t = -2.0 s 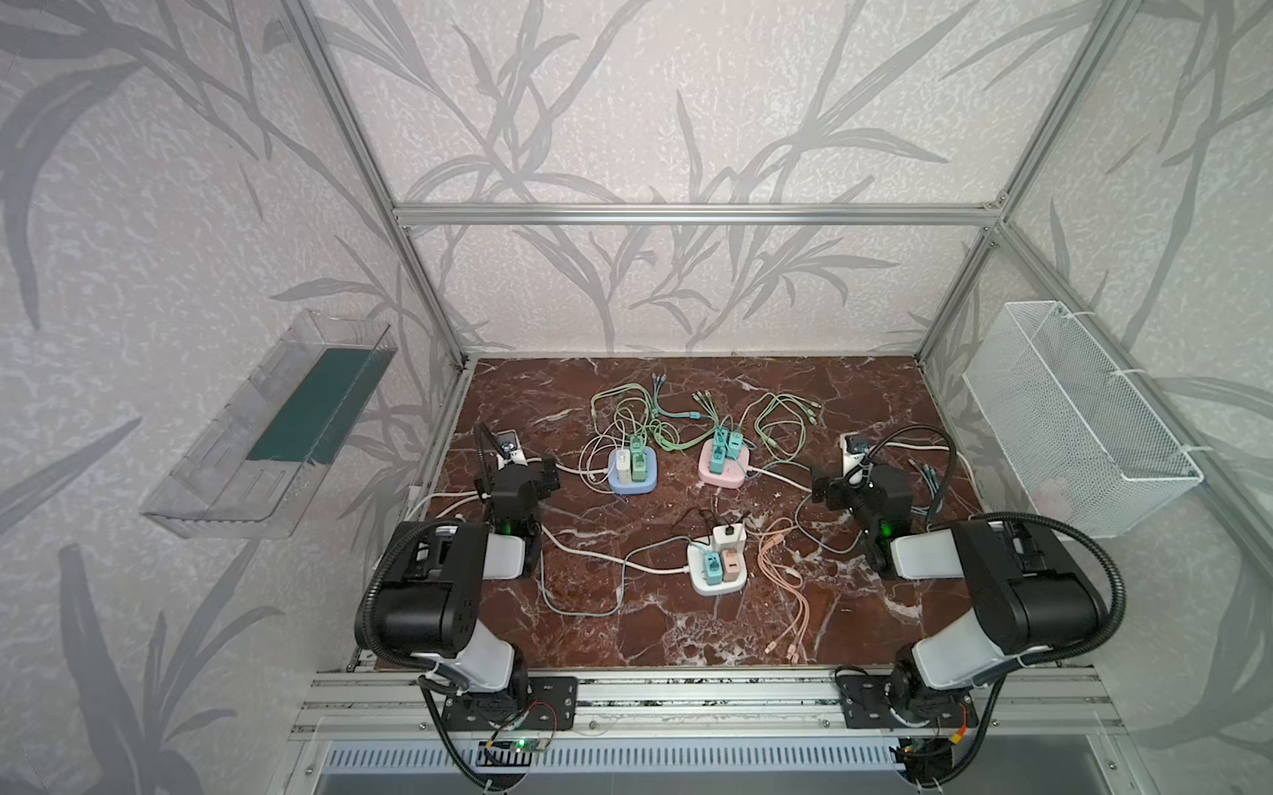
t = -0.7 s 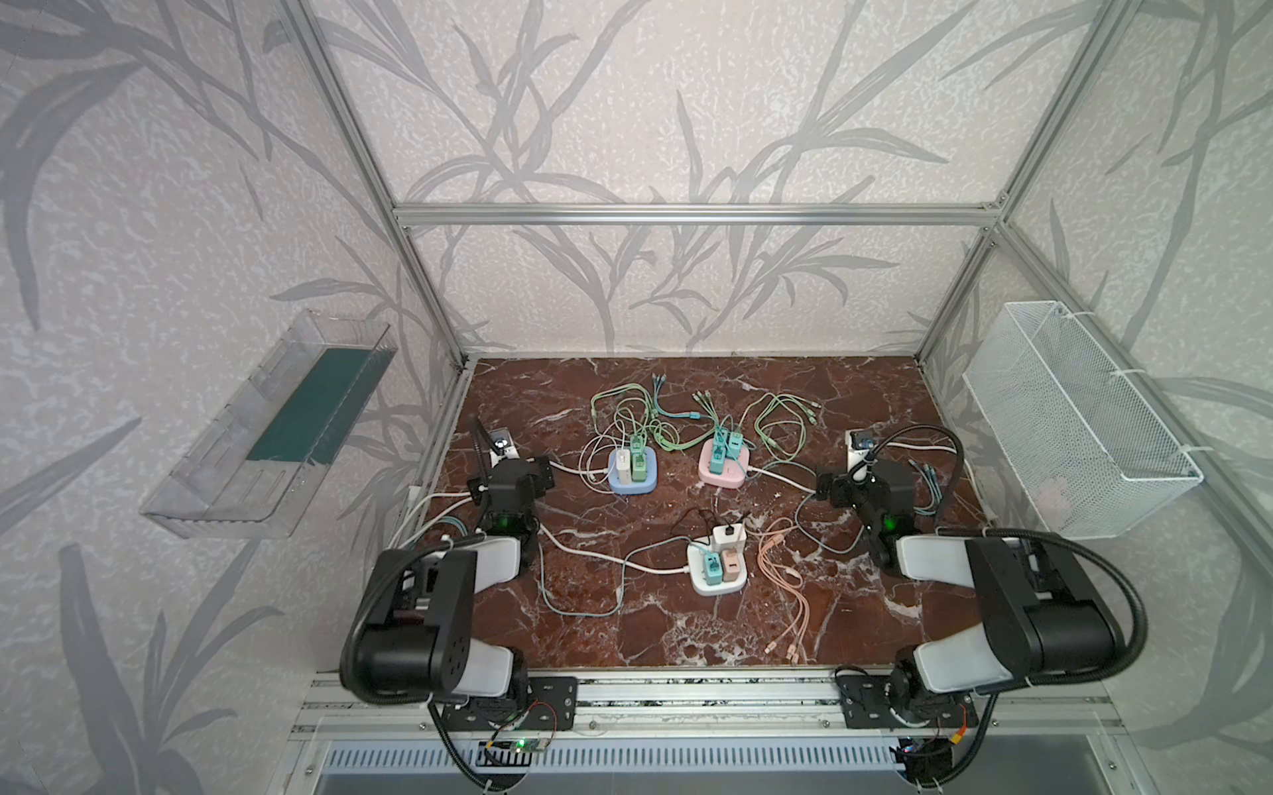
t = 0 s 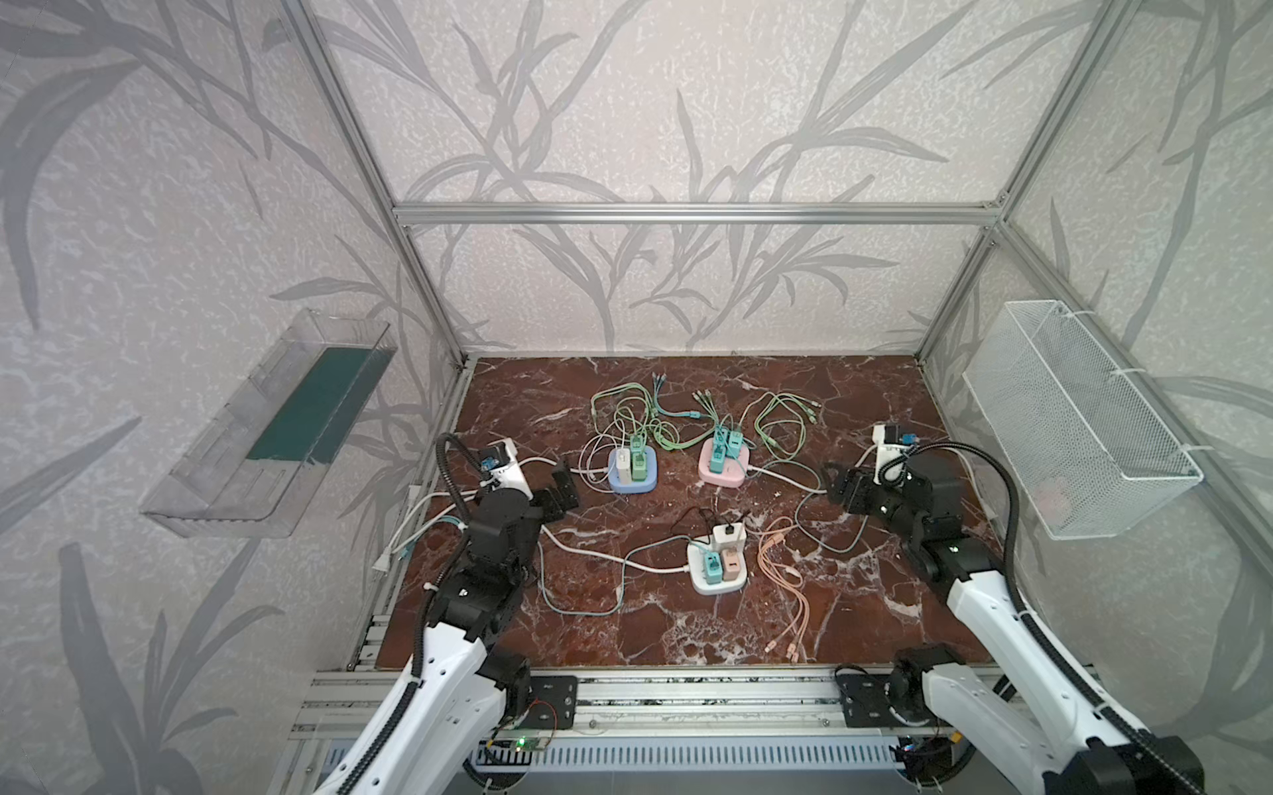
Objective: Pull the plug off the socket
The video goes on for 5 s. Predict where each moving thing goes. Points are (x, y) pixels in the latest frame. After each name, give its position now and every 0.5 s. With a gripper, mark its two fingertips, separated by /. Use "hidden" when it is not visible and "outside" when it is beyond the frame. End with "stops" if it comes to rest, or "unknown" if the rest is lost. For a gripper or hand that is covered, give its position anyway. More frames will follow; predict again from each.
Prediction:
left gripper: (563, 473)/(577, 501) (629, 525)/(623, 568) (670, 596)/(674, 630) (694, 588)/(702, 620) (706, 570)/(716, 600) (708, 562)/(718, 590) (709, 560)/(718, 584) (714, 558)/(722, 580) stops
right gripper: (831, 469)/(825, 497) (790, 537)/(786, 568) (762, 556)/(762, 586) (754, 558)/(756, 586) (752, 556)/(754, 584) stops

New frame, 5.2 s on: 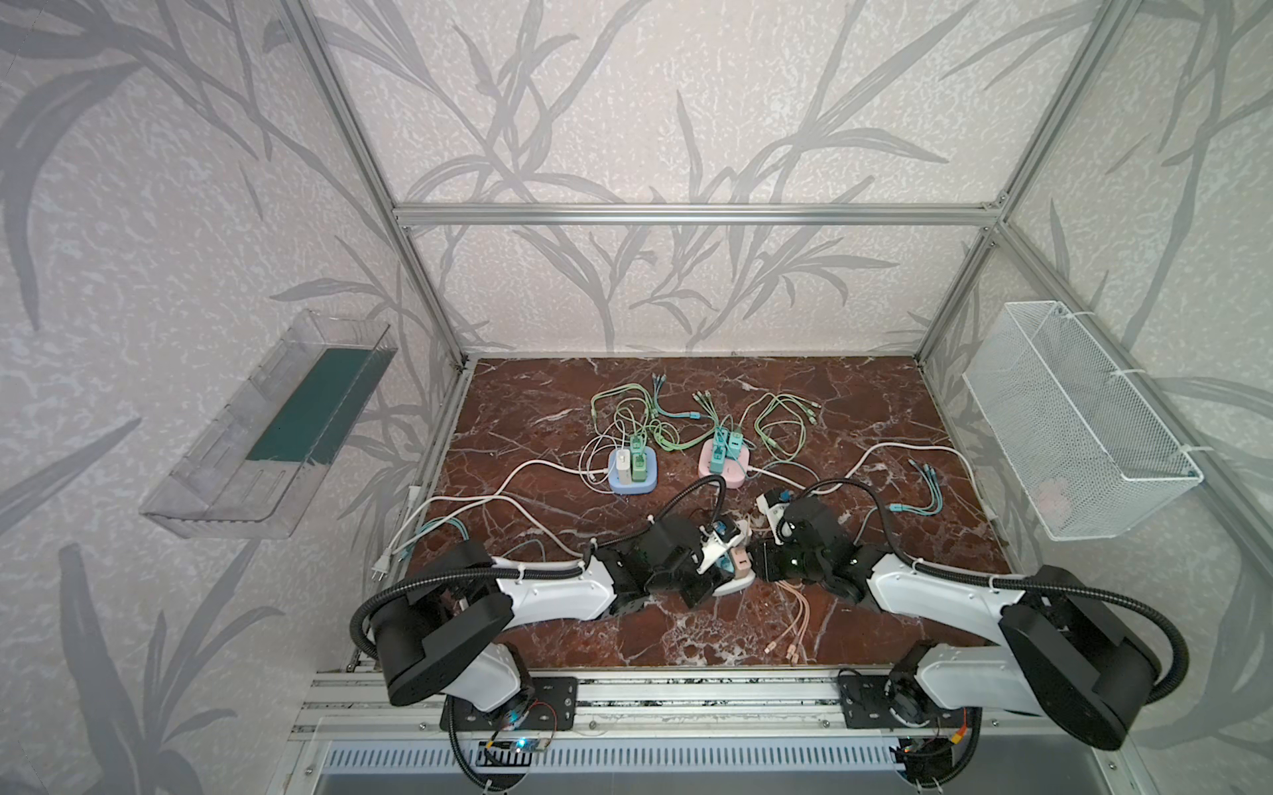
teal plug: (724, 564) (722, 564) (720, 564) (718, 562) (718, 562) (712, 560) (682, 551) (660, 551) hidden hidden hidden
left gripper: (718, 556)/(728, 576) (716, 556)/(726, 575) (714, 556)/(724, 574) (712, 555)/(722, 574) (712, 555)/(722, 574) (706, 552)/(716, 572) (676, 543)/(688, 562) (654, 543)/(666, 560) stops

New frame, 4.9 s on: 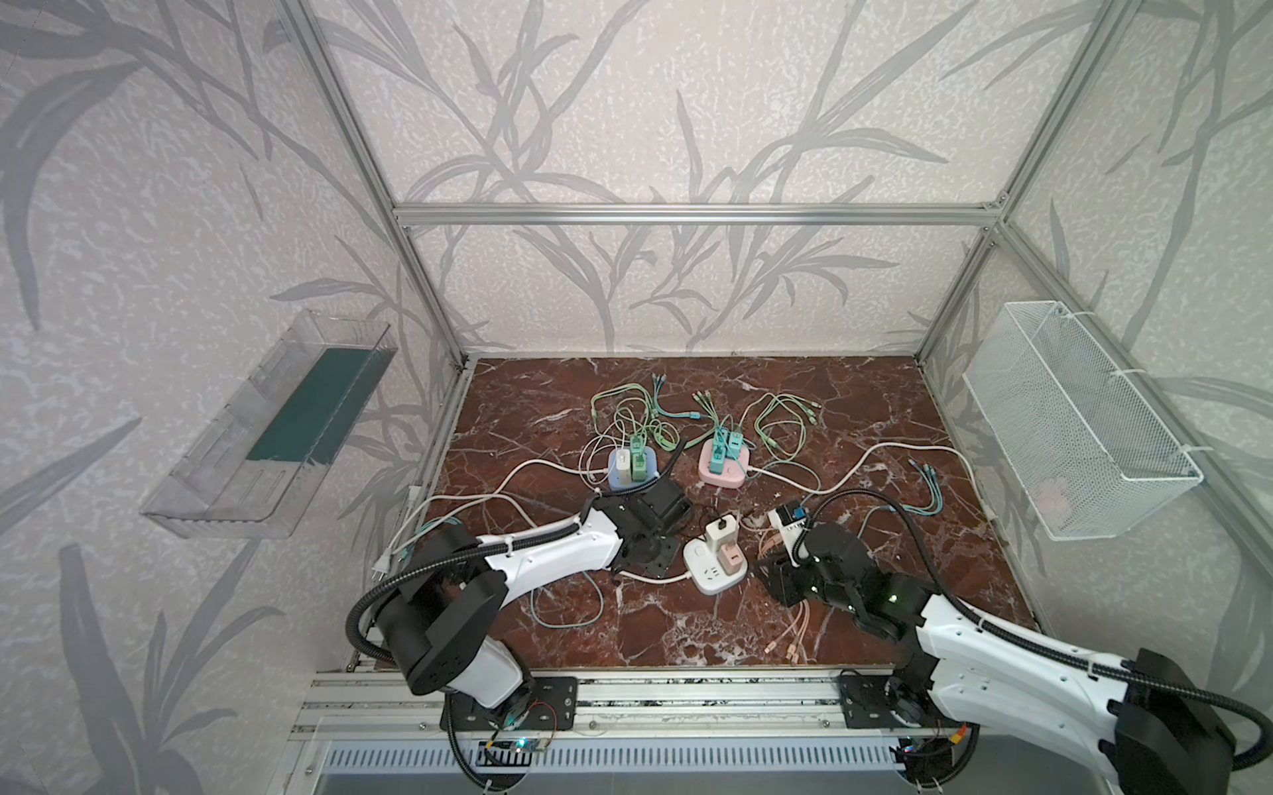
left gripper: (656, 539)/(672, 560) (664, 541)/(676, 566) (678, 541)/(684, 568) (693, 543)/(694, 575) (700, 545)/(698, 579) (704, 545)/(701, 580) (708, 545)/(704, 580) stops
right gripper: (758, 560)/(762, 586) (750, 566)/(752, 588) (744, 562)/(736, 580) (737, 555)/(725, 571) (736, 552)/(724, 568) (736, 551)/(724, 566) (736, 551)/(724, 566) (739, 550)/(727, 566) stops

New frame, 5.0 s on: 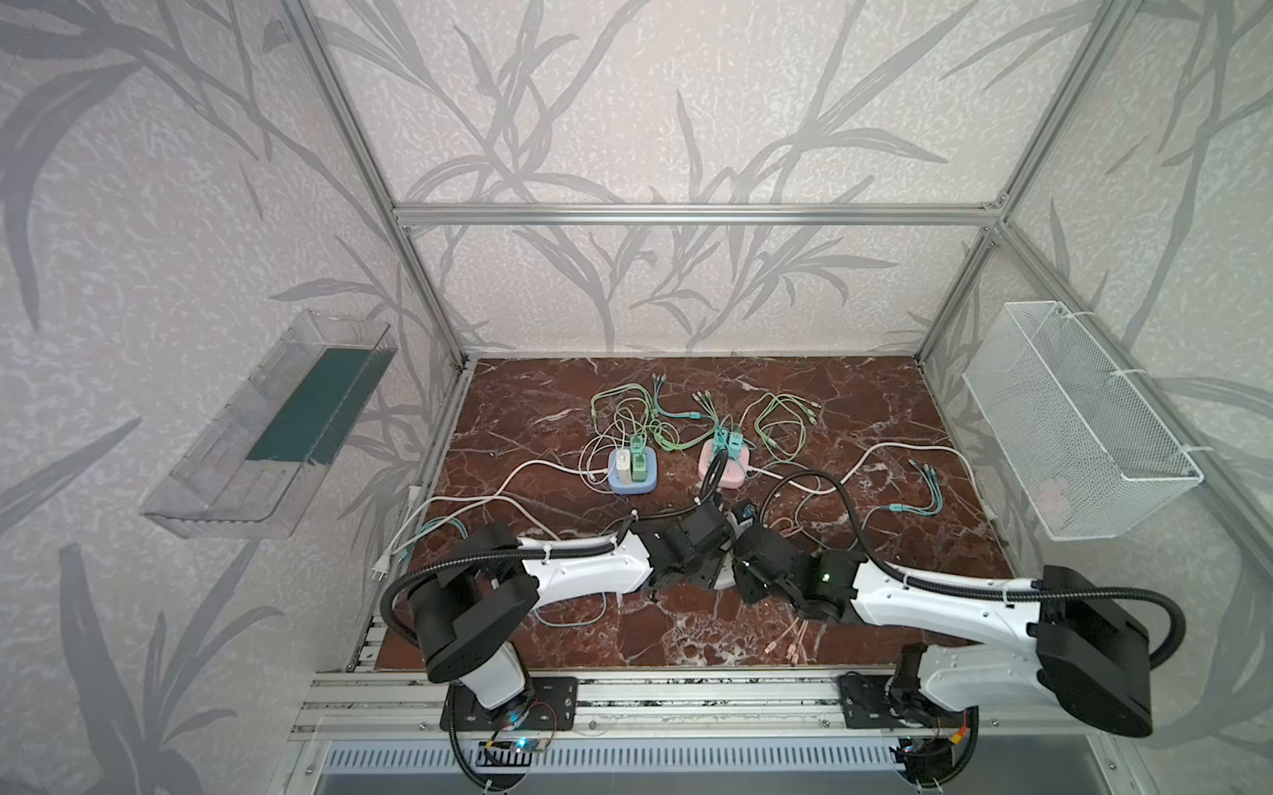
right gripper: (746, 547)/(734, 562) (777, 545)/(762, 561) (798, 547)/(782, 563) (802, 550)/(787, 570) (807, 548)/(794, 573) (801, 545)/(789, 575) (771, 541)/(762, 571) (739, 532)/(730, 558) (728, 525)/(716, 548) stops

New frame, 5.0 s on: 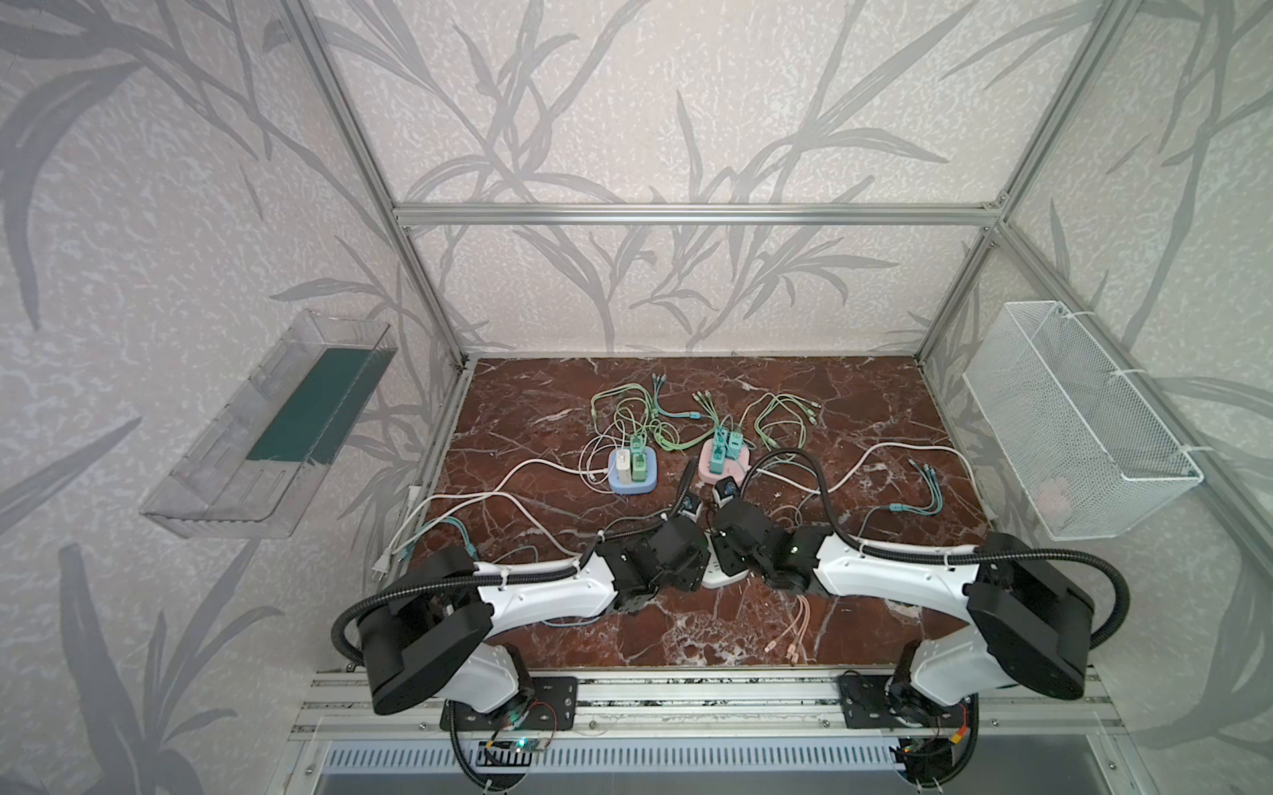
right gripper: (726, 521)/(712, 543) (730, 520)/(716, 540) (735, 517)/(721, 537) (736, 517)/(722, 537) (726, 519)/(712, 539) (726, 517)/(712, 537) (728, 517)/(714, 537) (727, 517)/(713, 537) (726, 517)/(712, 537) (732, 513)/(718, 533) (750, 503)/(736, 525)

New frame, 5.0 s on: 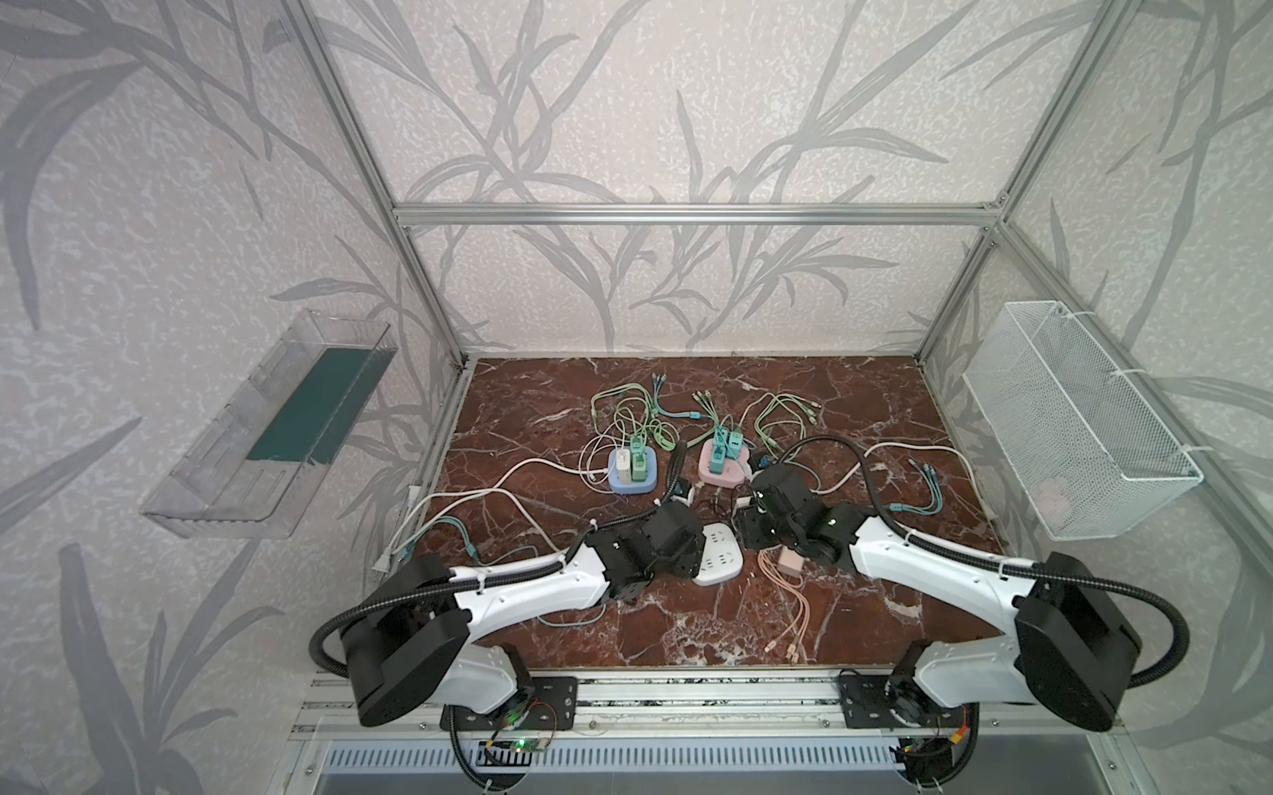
left gripper: (700, 535)/(696, 570) (672, 510)/(668, 546) (641, 486)/(639, 521) (636, 461)/(632, 494) (634, 456)/(631, 489) stops
right gripper: (750, 503)/(736, 525) (752, 501)/(736, 523) (755, 506)/(736, 522) (763, 509)/(737, 517) (759, 494)/(736, 508) (726, 465)/(717, 492) (678, 452)/(677, 480) (661, 449)/(663, 475) stops

